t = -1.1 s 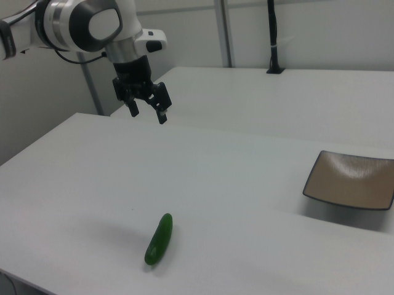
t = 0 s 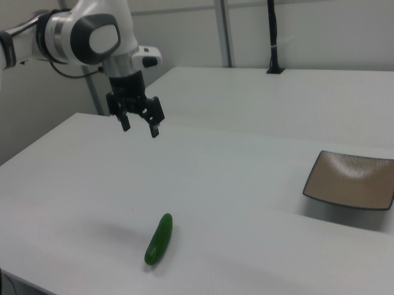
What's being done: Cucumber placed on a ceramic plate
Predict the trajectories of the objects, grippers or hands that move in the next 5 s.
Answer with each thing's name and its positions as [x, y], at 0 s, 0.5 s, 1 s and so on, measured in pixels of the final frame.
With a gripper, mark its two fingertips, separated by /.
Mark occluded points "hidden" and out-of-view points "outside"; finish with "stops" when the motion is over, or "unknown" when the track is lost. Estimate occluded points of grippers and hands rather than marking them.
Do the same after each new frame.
green cucumber: [159, 240] [159, 240] [159, 240] [159, 240] [159, 240] [159, 240] [159, 237] [158, 234] [167, 200] [182, 170] [231, 171]
gripper: [155, 137]/[129, 131] [145, 167]/[116, 163] [144, 205]/[115, 199] [163, 221]/[135, 218] [174, 237]/[146, 234] [175, 241]/[148, 239] [169, 246]/[156, 244] [168, 241]/[155, 240] [171, 195]/[158, 192] [189, 179]/[174, 177] [234, 178]/[219, 177]

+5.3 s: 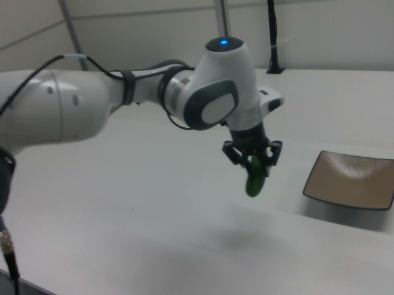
green cucumber: [257, 171] [286, 167] [315, 163] [342, 160] [345, 167] [349, 174] [351, 175] stops
gripper: [266, 174]/[251, 174] [316, 160]/[302, 161] [342, 152]/[328, 154] [352, 163]/[338, 164] [358, 162]/[337, 164] [359, 146]/[328, 150] [339, 120]/[306, 126] [250, 112]/[216, 110] [164, 109]/[134, 100] [142, 119]/[113, 112] [154, 123]/[126, 118]

